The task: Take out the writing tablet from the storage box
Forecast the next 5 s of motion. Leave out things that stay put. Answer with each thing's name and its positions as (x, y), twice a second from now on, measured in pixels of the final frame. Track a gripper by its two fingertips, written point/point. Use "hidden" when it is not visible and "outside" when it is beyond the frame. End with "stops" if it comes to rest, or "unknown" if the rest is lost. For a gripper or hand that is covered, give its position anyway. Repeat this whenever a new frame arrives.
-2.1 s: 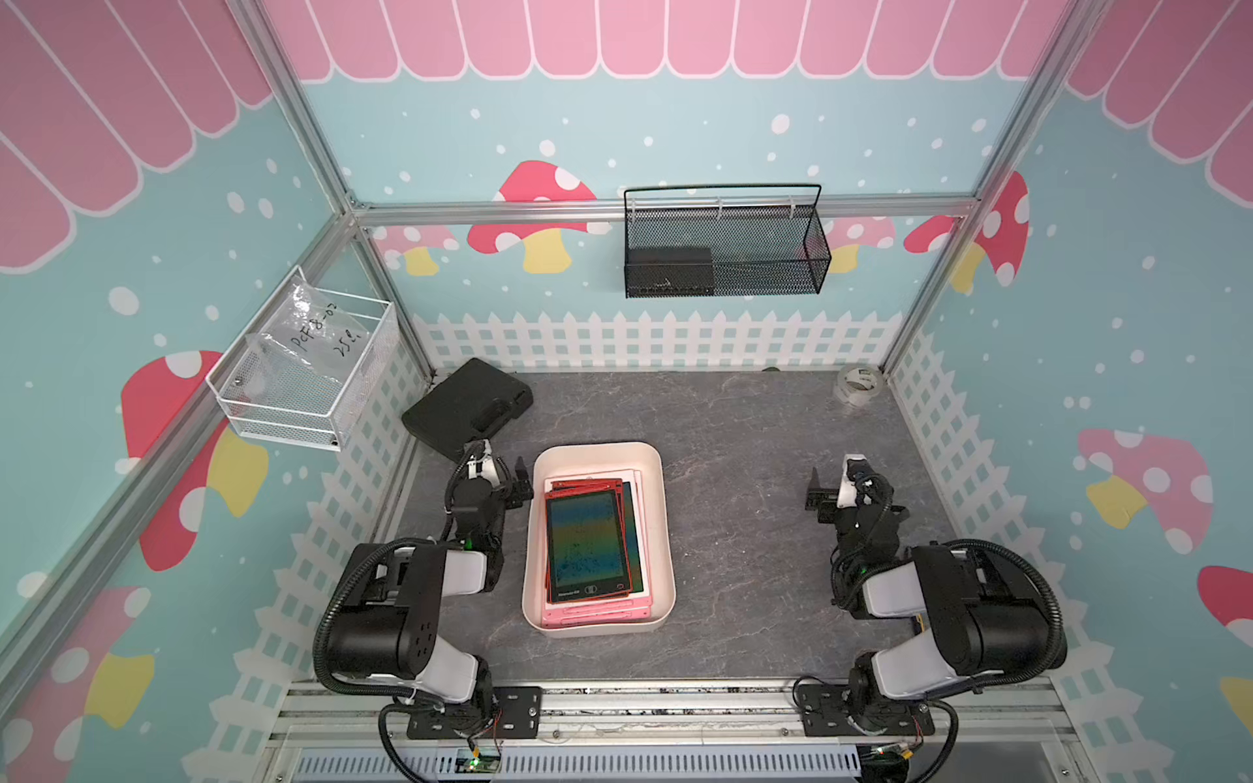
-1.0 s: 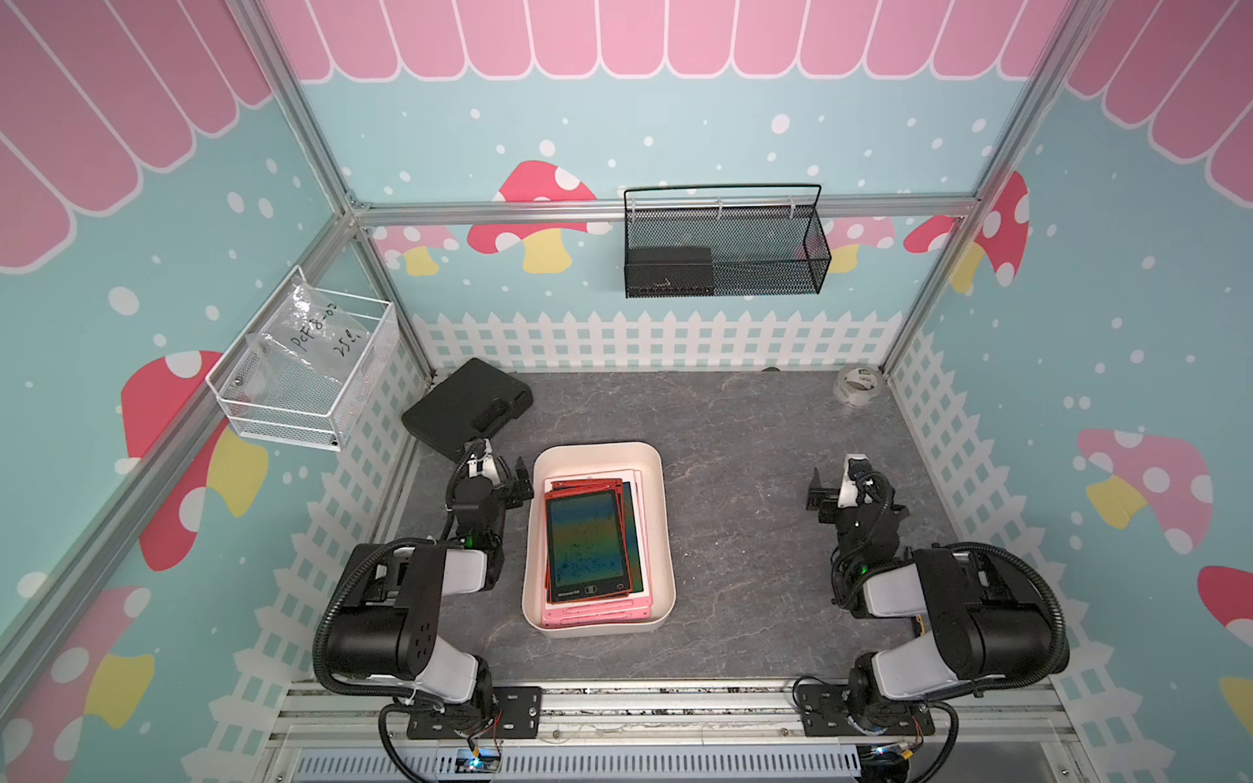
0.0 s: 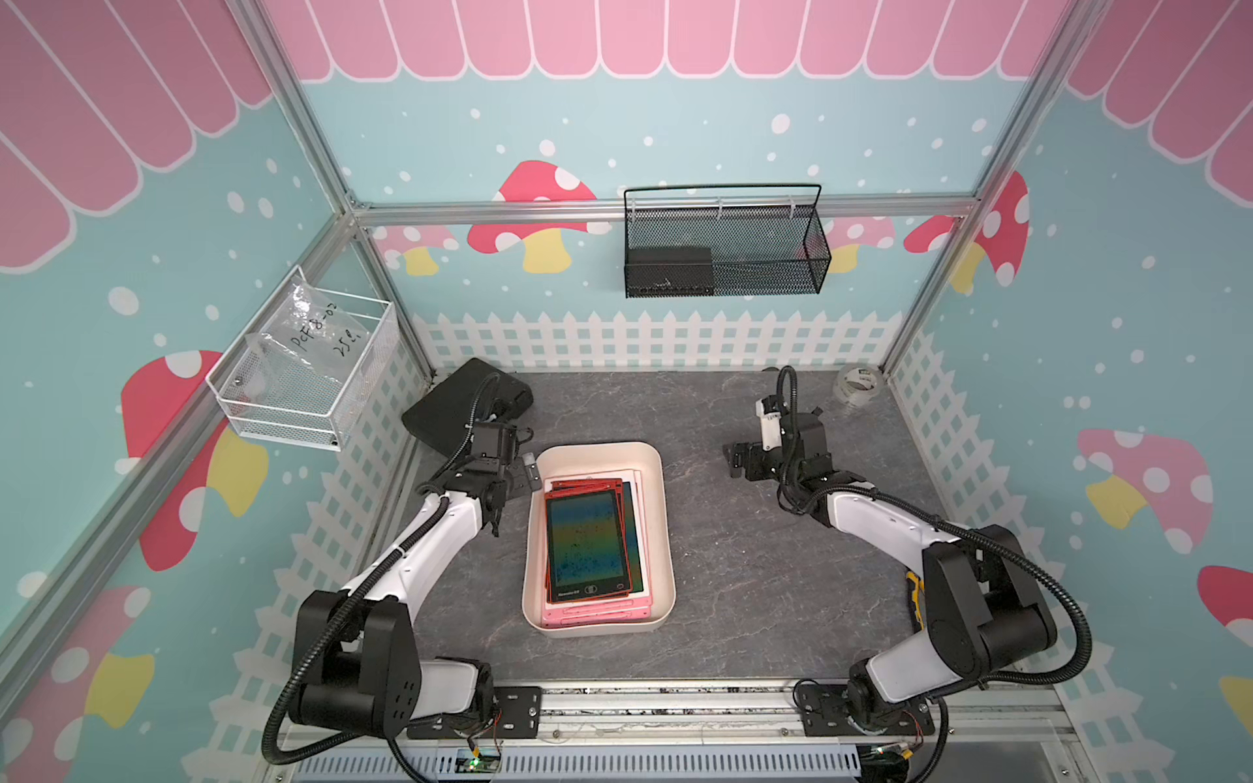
white storage box: (599, 536) (599, 536) (599, 536) (599, 536) (634, 532) (721, 509) (786, 492) (815, 485) stops
red tablet with colorful screen: (585, 544) (585, 544) (585, 544) (585, 544) (621, 538) (704, 513) (767, 494) (793, 487) stops
red tablet with black screen: (591, 540) (591, 540) (591, 540) (591, 540) (626, 534) (710, 511) (773, 493) (799, 485) stops
robot's left gripper: (478, 485)/(526, 471) (503, 512)/(536, 500) (518, 527)/(537, 520) (533, 529)/(539, 527) (570, 531)/(572, 531) (660, 495)/(663, 495) (723, 479)/(729, 479) (748, 470)/(768, 470) (737, 450)/(760, 452) (701, 517)/(717, 519) (732, 509)/(746, 510)
robot's right gripper: (725, 447)/(767, 443) (678, 478)/(714, 472) (656, 498)/(689, 489) (658, 503)/(678, 497) (686, 493)/(696, 490) (768, 468)/(777, 468) (833, 458)/(839, 459) (850, 450)/(865, 453) (848, 429)/(876, 434) (846, 434)/(875, 441) (828, 453)/(854, 462)

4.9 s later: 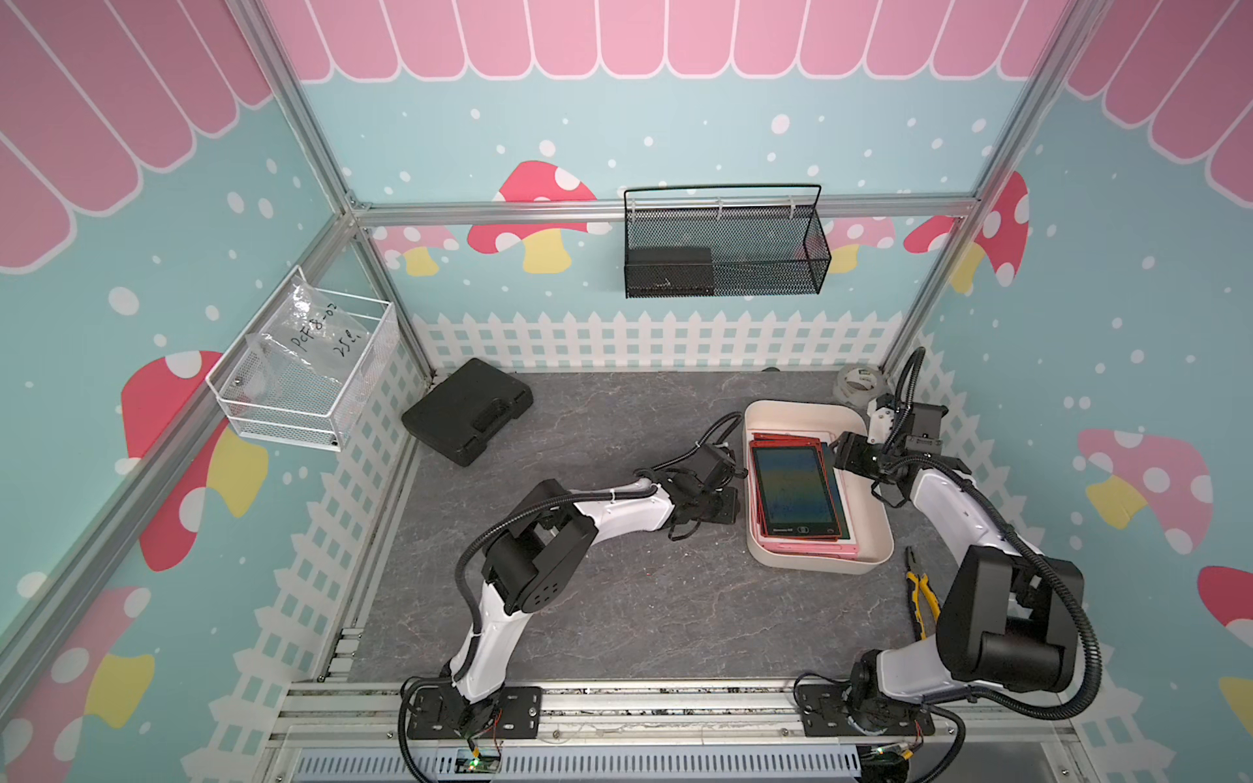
white storage box: (816, 485) (832, 484) (843, 483) (845, 482) (846, 482) (846, 482) (842, 482) (834, 485) (826, 487) stops
red tablet with colorful screen: (795, 487) (811, 489) (822, 489) (824, 488) (826, 487) (823, 487) (814, 488) (805, 491) (795, 493) stops
red tablet with black screen: (801, 485) (817, 487) (827, 487) (829, 486) (830, 485) (829, 485) (825, 486) (817, 489) (808, 491) stops
robot's left gripper: (725, 507)/(740, 508) (747, 501)/(762, 502) (756, 474)/(771, 475) (754, 460)/(768, 460) (743, 469)/(759, 469) (750, 467)/(766, 466) (767, 468)/(784, 467) (766, 473)/(782, 473) (756, 468)/(772, 467) stops
robot's right gripper: (831, 448)/(858, 456) (830, 456)/(857, 465) (825, 457)/(850, 464) (832, 455)/(858, 461) (829, 460)/(854, 466) (825, 462)/(850, 468) (819, 467)/(843, 474) (814, 470)/(836, 478) (809, 472)/(826, 482) (807, 472)/(821, 482) (802, 472)/(811, 480)

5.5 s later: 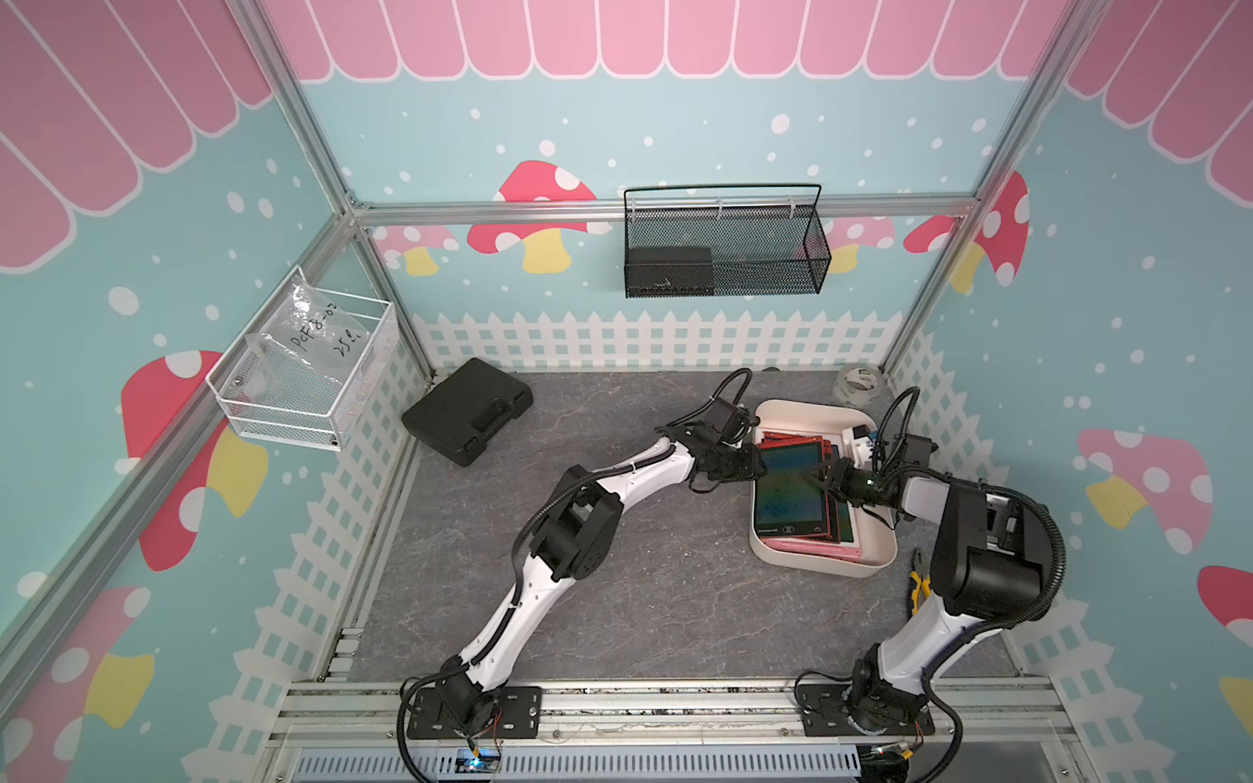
red tablet with colorful screen: (789, 485) (796, 482) (803, 478) (798, 471) (775, 458) (752, 445) (694, 453) (662, 458) (659, 456) (655, 450) (652, 444)
robot's left gripper: (749, 472)/(766, 470) (723, 426)/(740, 422) (711, 445)/(727, 442) (691, 442)/(706, 438) (654, 450)/(669, 445) (596, 476)/(615, 469) (572, 497)/(594, 490) (574, 491)/(590, 482) (590, 482)/(603, 472) (605, 472)/(613, 464) (609, 470)/(613, 463)
robot's right gripper: (802, 471)/(807, 475) (802, 471)/(805, 473) (806, 471)/(807, 472) (830, 450)/(831, 450) (834, 431)/(835, 431) (779, 420)/(780, 420) (699, 432)/(700, 432) (675, 436)/(675, 436) stops

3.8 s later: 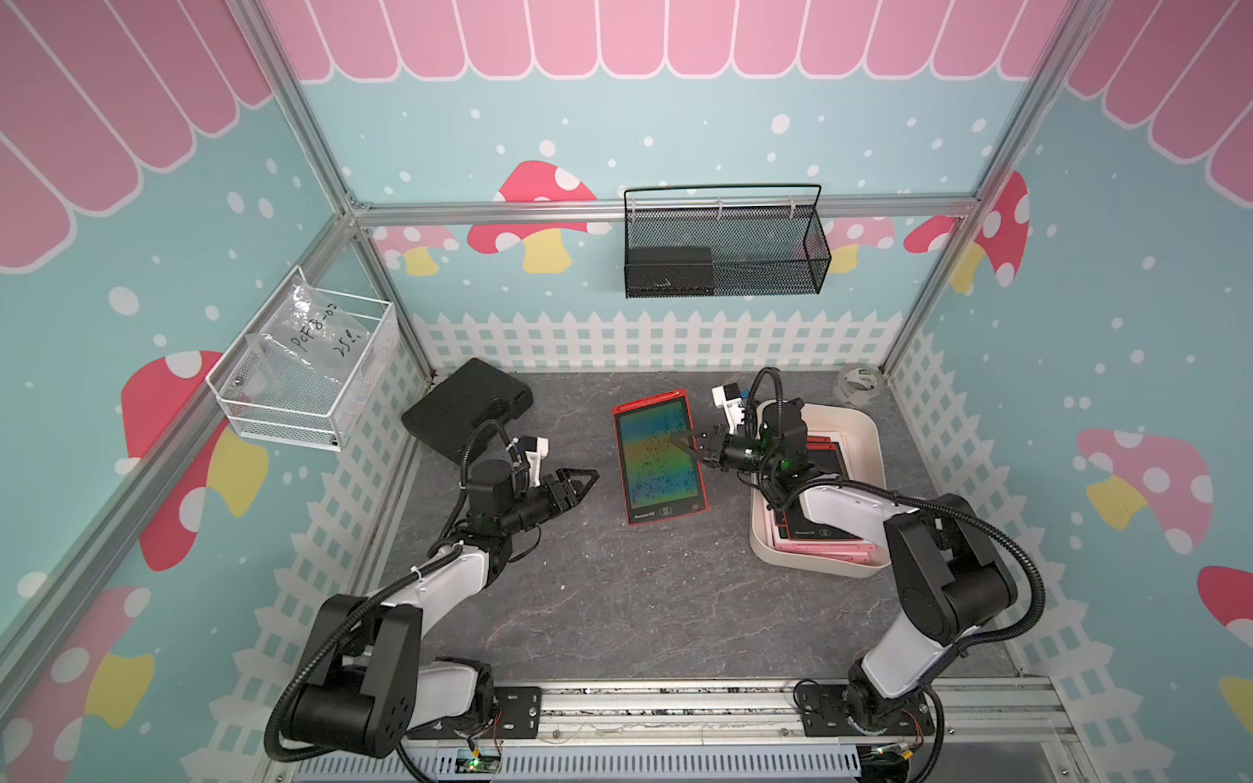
red tablet with colorful screen: (660, 458) (657, 452) (653, 446) (650, 440) (642, 437) (635, 435) (630, 437) (626, 440) (612, 441) (580, 437) (576, 444)
robot's left gripper: (583, 484)/(597, 475) (600, 477)/(610, 468) (609, 467)/(614, 460) (604, 488)/(607, 480) (618, 489)/(622, 481) (614, 484)/(619, 476) (616, 473)/(618, 468) (616, 473)/(617, 471) (600, 467)/(600, 466) (567, 460)/(567, 459) (562, 465)/(562, 464)
robot's right gripper: (672, 437)/(672, 437) (669, 437)/(670, 438) (667, 435)/(667, 435) (667, 424)/(667, 424) (661, 418)/(661, 419) (654, 422)/(655, 423) (651, 422)/(651, 423) (648, 424)/(649, 430) (647, 425)/(651, 436) (657, 435)/(670, 445) (661, 460)/(679, 463)

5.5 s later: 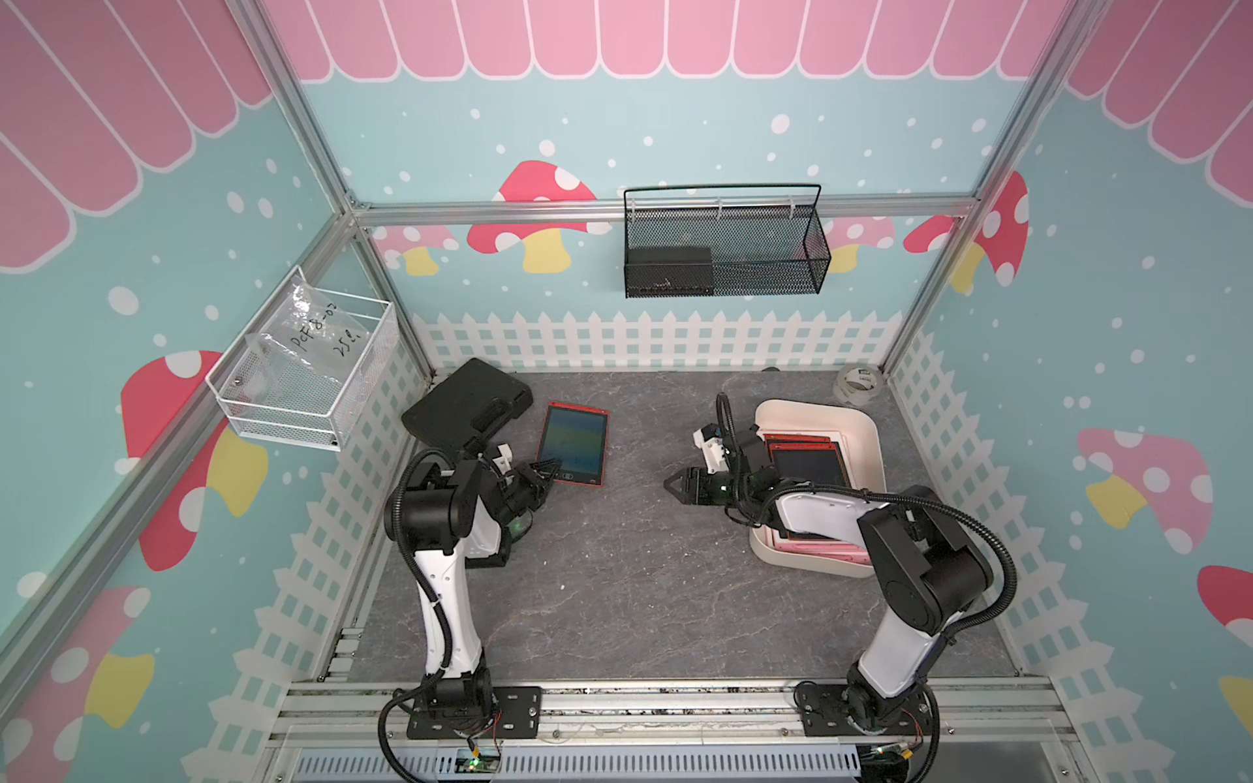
robot's left gripper: (559, 463)/(560, 461) (554, 461)/(555, 455) (548, 473)/(554, 461) (539, 476)/(551, 459) (541, 480)/(557, 459) (534, 493)/(558, 468) (531, 480)/(559, 457) (619, 479)/(653, 470) (682, 473)/(715, 468) (702, 477)/(732, 473) (712, 475)/(741, 472)
robot's right gripper: (665, 483)/(685, 484) (663, 476)/(684, 476) (662, 475)/(683, 476) (659, 475)/(681, 476) (653, 474)/(675, 473) (653, 473)/(676, 472) (671, 461)/(697, 458) (782, 423)/(814, 428) (822, 454)/(852, 464) (822, 471)/(851, 482) (827, 472)/(856, 484)

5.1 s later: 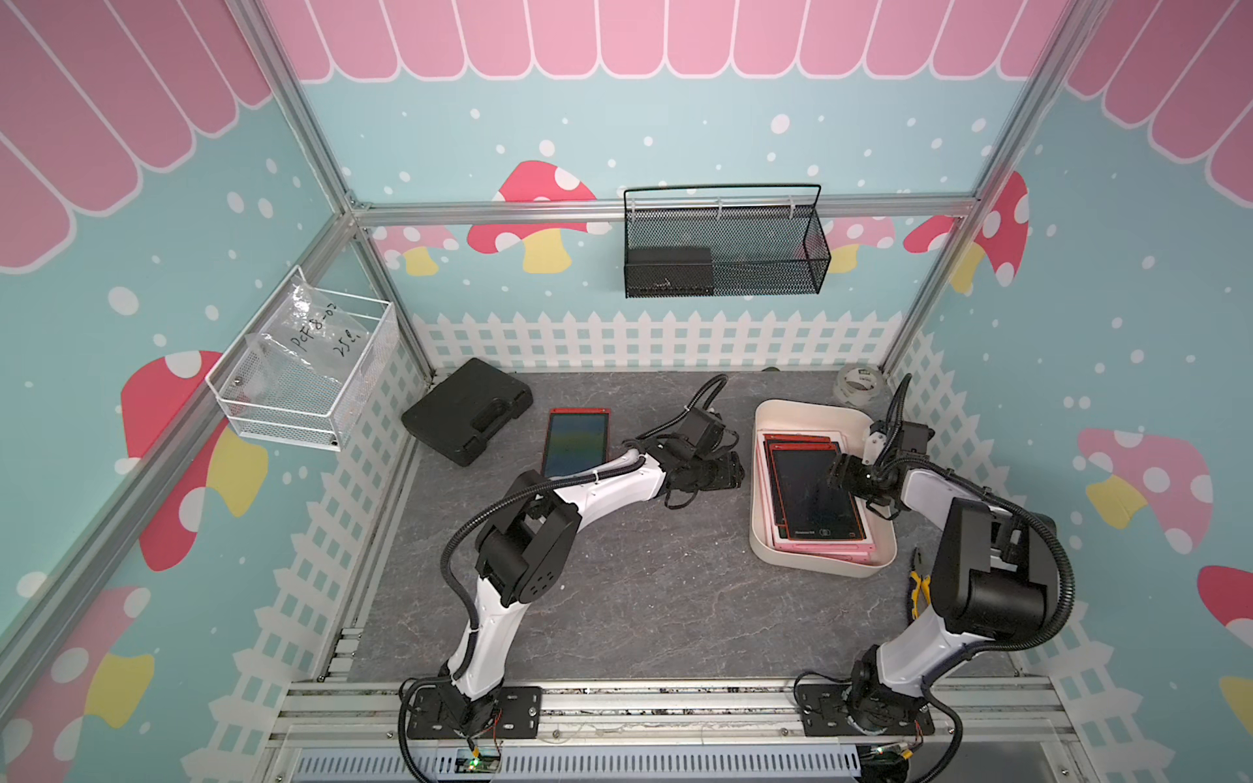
robot's left gripper: (715, 478)/(744, 475) (766, 472)/(796, 472) (779, 486)/(809, 487) (776, 485)/(806, 487) (777, 489)/(808, 490) (780, 494)/(811, 498) (768, 480)/(800, 484) (744, 464)/(776, 467) (749, 485)/(779, 488) stops
robot's right gripper: (827, 472)/(856, 484) (830, 471)/(859, 483) (835, 472)/(864, 485) (847, 468)/(878, 482) (839, 478)/(868, 491) (831, 481)/(860, 494) (829, 478)/(856, 490) (827, 477)/(852, 489) (823, 477)/(847, 488) (812, 479)/(832, 489) (811, 483)/(830, 493)

